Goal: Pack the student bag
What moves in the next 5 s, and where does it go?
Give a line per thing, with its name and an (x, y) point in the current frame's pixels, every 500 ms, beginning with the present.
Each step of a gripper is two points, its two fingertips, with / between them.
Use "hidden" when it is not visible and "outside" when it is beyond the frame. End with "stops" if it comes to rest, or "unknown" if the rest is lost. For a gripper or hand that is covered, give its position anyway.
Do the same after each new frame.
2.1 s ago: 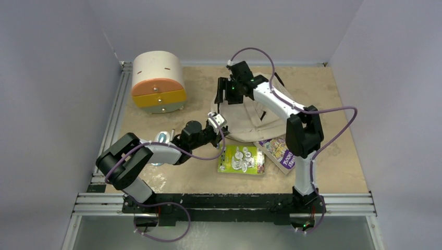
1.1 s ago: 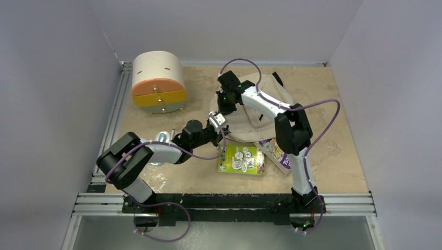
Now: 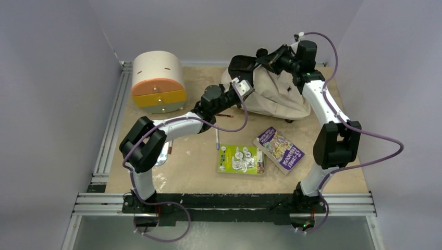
beige backpack: (268, 90) (268, 90) (267, 91) (267, 93) (266, 94) (264, 95) (264, 98) (268, 99) (267, 98) (264, 101) (264, 102)
robot's left gripper: (255, 89)/(255, 90) (257, 91)/(258, 92) (272, 101)/(272, 101) (279, 106)/(280, 107) (285, 107)/(285, 109) (269, 121)/(275, 134) (223, 104)/(235, 110) (223, 89)/(237, 94) (222, 96)/(234, 99) (224, 93)/(228, 95) (229, 85)/(240, 93)
robot's right gripper: (257, 60)/(257, 60) (258, 57)/(258, 57) (258, 59)/(258, 59) (257, 61)/(257, 61) (252, 64)/(252, 64) (257, 64)/(257, 64) (271, 73)/(271, 73) (277, 76)/(277, 76) (264, 69)/(265, 69) (247, 79)/(249, 79) (251, 73)/(253, 74)

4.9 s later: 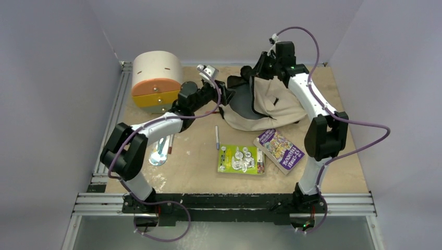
robot's left gripper: (226, 84)/(237, 91) (245, 101)/(256, 110) (200, 88)/(211, 88) (193, 101)/(203, 99) (194, 102)/(204, 101) (195, 103)/(204, 101) (198, 102)/(211, 101) (225, 90)/(239, 90) (231, 98)/(232, 98) (231, 91)/(232, 91) (235, 93)/(235, 93)
robot's right gripper: (251, 73)/(253, 74) (250, 70)/(254, 71) (233, 77)/(244, 78) (224, 90)/(235, 90) (226, 89)/(236, 90) (229, 90)/(232, 90) (235, 86)/(235, 86) (256, 80)/(256, 80) (282, 83)/(282, 83) (301, 94)/(301, 94) (300, 92)/(306, 95)

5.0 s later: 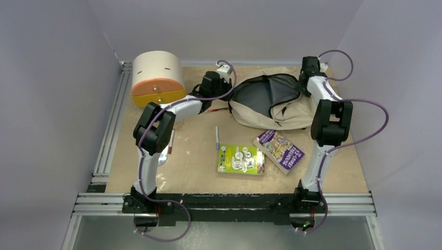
beige backpack: (272, 99) (273, 99) (271, 99) (271, 99) (271, 99) (269, 99) (265, 99) stops
robot's left gripper: (235, 93)/(235, 93) (237, 94)/(238, 94) (238, 94)/(239, 94) (238, 94)/(239, 94) (238, 94)/(239, 94) (235, 95)/(236, 95) (220, 91)/(233, 93) (236, 125)/(247, 127) (249, 133)/(259, 133) (252, 137)/(263, 136) (258, 143)/(269, 143)
robot's right gripper: (301, 91)/(307, 94) (306, 74)/(313, 78) (255, 77)/(269, 78) (263, 93)/(279, 92) (269, 95)/(276, 95) (275, 90)/(275, 90) (272, 77)/(272, 77) (270, 79)/(270, 79) stops

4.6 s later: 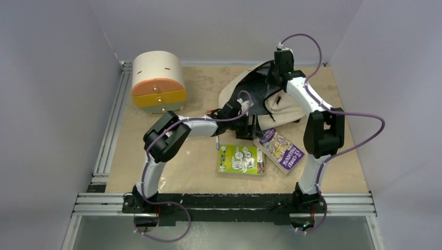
purple book: (279, 150) (280, 150) (281, 151) (278, 141) (265, 120) (252, 97) (238, 84) (243, 82) (250, 82) (258, 83) (266, 86)
robot's left gripper: (253, 139)/(265, 138) (260, 143)/(270, 143) (267, 144)/(268, 143) (262, 136)/(264, 136) (245, 115)/(247, 115) (236, 98)/(239, 97) (224, 87)/(226, 85) (231, 87)/(234, 85) (240, 86)/(243, 84) (251, 89)/(254, 87) (259, 93)/(262, 91)
robot's right gripper: (270, 79)/(270, 79) (270, 80)/(270, 80) (270, 80)/(270, 80) (280, 73)/(280, 73) (280, 75)/(280, 75) (278, 76)/(278, 76) (279, 76)/(279, 76) (271, 76)/(271, 76) (264, 72)/(264, 72) (265, 76)/(265, 76) (269, 75)/(269, 75)

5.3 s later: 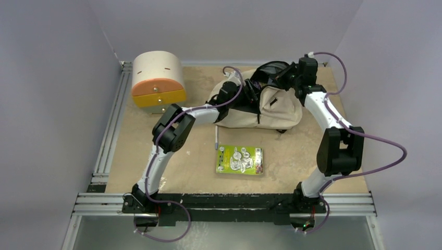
beige backpack: (258, 97) (264, 97) (267, 93) (274, 64) (293, 67) (292, 75) (282, 93) (278, 99) stops
purple book: (269, 89) (272, 95) (274, 94) (279, 67) (299, 69) (296, 76) (287, 95) hidden hidden hidden hidden
robot's left gripper: (257, 97)/(265, 93) (249, 78)/(261, 76) (228, 74)/(241, 72) (211, 74)/(225, 73) (192, 76)/(207, 73) (193, 87)/(207, 85) (194, 110)/(208, 108) (200, 134)/(215, 132) (204, 143)/(218, 140) (209, 151)/(222, 149) (214, 163)/(226, 161)
robot's right gripper: (271, 76)/(271, 76) (282, 74)/(282, 74) (284, 69)/(284, 69) (296, 34)/(296, 34) (317, 34)/(317, 34) (312, 46)/(312, 46) (294, 66)/(296, 67) (288, 77)/(300, 84) (249, 111)/(265, 116) (254, 143)/(269, 149) (253, 158)/(264, 163)

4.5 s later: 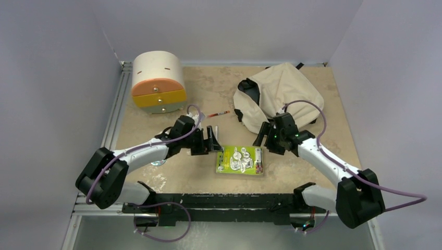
green book: (240, 160) (238, 159) (237, 157) (237, 154) (239, 145) (240, 140) (240, 141) (240, 142) (240, 139) (235, 133) (230, 131)
robot's left gripper: (209, 152)/(222, 149) (214, 164)/(226, 161) (216, 164)/(227, 161) (208, 155)/(222, 152) (211, 122)/(223, 129) (226, 118)/(230, 131) (235, 126)/(233, 135) (237, 136)/(236, 143) (238, 136)/(237, 138) (231, 128)/(230, 132) (225, 129)/(224, 134)
robot's right gripper: (254, 144)/(269, 150) (252, 158)/(263, 163) (256, 160)/(256, 160) (256, 152)/(256, 152) (258, 141)/(258, 141) (259, 137)/(259, 137) (259, 137)/(259, 137) (259, 136)/(259, 136) (258, 134)/(262, 134) (254, 116)/(269, 107) (241, 129)/(247, 111)

